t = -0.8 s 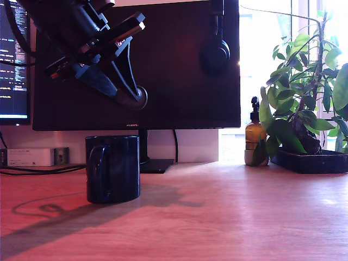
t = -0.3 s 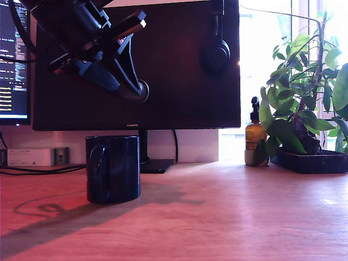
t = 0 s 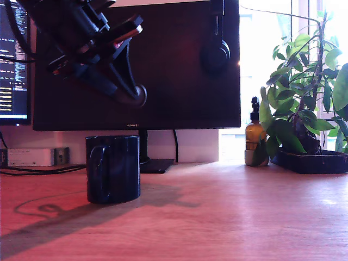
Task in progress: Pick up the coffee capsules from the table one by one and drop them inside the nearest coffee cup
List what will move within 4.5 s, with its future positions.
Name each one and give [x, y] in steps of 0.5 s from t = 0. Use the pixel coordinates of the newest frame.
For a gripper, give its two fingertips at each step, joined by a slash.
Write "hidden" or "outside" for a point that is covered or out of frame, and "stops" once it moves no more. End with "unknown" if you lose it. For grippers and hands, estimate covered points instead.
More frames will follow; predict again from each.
dark coffee capsule: [132, 96] [121, 98] [109, 101] [102, 106] [108, 118] [114, 130] hidden hidden hidden hidden
gripper: [124, 102]/[135, 98] [106, 97]/[116, 94] [92, 103]/[102, 101] [92, 116]/[102, 114] [101, 126]/[111, 126] [103, 138]/[113, 138] [104, 137]/[113, 137] [99, 135]/[124, 137] [108, 105]/[113, 105] [67, 74]/[67, 74]

